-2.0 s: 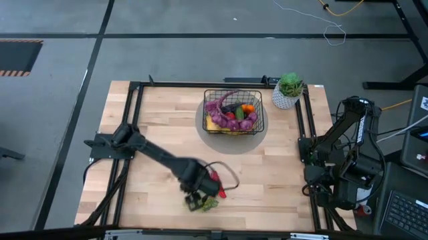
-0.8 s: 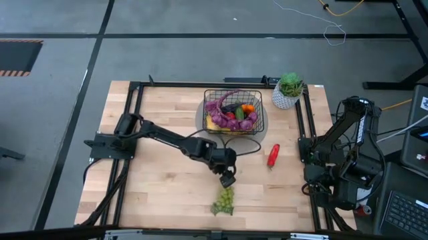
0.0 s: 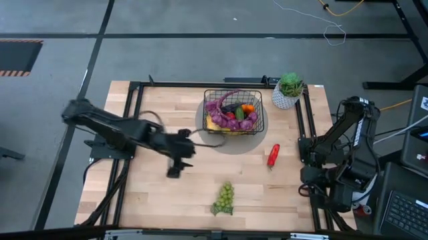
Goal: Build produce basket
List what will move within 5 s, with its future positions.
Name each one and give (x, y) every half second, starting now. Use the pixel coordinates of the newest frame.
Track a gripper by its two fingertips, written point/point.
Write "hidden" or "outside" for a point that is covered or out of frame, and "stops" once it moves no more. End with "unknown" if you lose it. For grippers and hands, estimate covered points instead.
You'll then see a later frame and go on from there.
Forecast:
green grape bunch: (224, 199) (224, 199) (224, 199) (224, 199) (224, 199) (224, 199) (224, 197) (227, 173) (240, 128) (247, 105) (250, 96)
robot's left gripper: (196, 153)/(194, 165) (178, 128)/(177, 138) (173, 130)/(173, 139) stops
robot's right gripper: (303, 189)/(303, 177) (298, 185)/(297, 173) (284, 174)/(285, 162) (276, 163)/(278, 152) (245, 185)/(241, 174) (235, 194)/(227, 186) (232, 197)/(224, 190) (236, 168)/(235, 167) (252, 125)/(252, 125) (259, 92)/(259, 91) (261, 87)/(262, 86)

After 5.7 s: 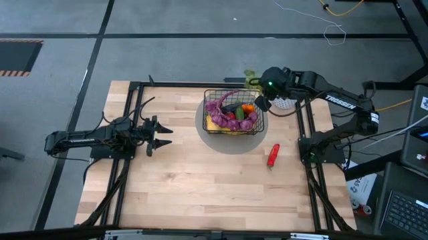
green grape bunch: (254, 84) (252, 94) (249, 103) stops
red chili pepper: (273, 156) (273, 156) (273, 156) (273, 156) (272, 156) (272, 156) (266, 178) (265, 183) (264, 183) (263, 184) (260, 185)
robot's right gripper: (264, 89)/(266, 87) (262, 93)/(266, 88) (274, 118)/(277, 113) (283, 140)/(286, 134) (282, 148)/(285, 144) (278, 146)/(283, 143) (251, 166)/(251, 161) (264, 178)/(265, 174) (271, 185)/(271, 179) (271, 187)/(271, 181) (267, 184)/(267, 180)

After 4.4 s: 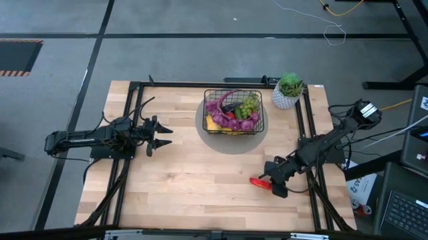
red chili pepper: (263, 184) (261, 185) (258, 184) (255, 176) (253, 159) (252, 141) (255, 114) (260, 98) (259, 91) (254, 92) (251, 93)
robot's right gripper: (271, 186)/(271, 180) (268, 185)/(268, 180) (265, 183)/(265, 183) (262, 177)/(262, 177) (261, 160)/(261, 160) (260, 144)/(260, 144) (263, 118)/(263, 118) (270, 102)/(270, 102) (267, 95)/(267, 95) (263, 95)/(263, 95) (259, 97)/(259, 97)

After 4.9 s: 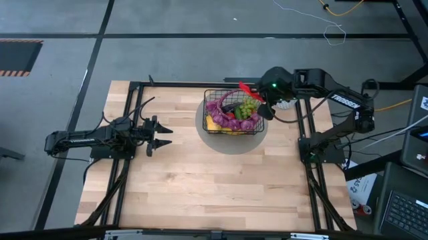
red chili pepper: (251, 93) (249, 93) (250, 93) (250, 95) (247, 103) (245, 111) (243, 117) stops
robot's right gripper: (260, 96)/(260, 96) (259, 97)/(259, 97) (259, 97)/(259, 97) (258, 98)/(259, 96) (249, 101)/(251, 95) (263, 108)/(265, 102) (252, 103)/(254, 98) (248, 101)/(250, 96) (248, 101)/(250, 96) (247, 103)/(249, 98) (254, 111)/(257, 105)

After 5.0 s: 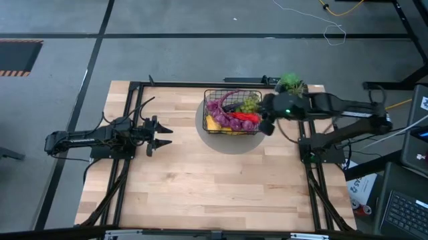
robot's right gripper: (254, 111)/(257, 105) (266, 112)/(270, 107) (259, 126)/(261, 122) (266, 128)/(268, 123) (270, 133)/(271, 128) (272, 134)/(272, 128) (270, 144)/(269, 139) stops

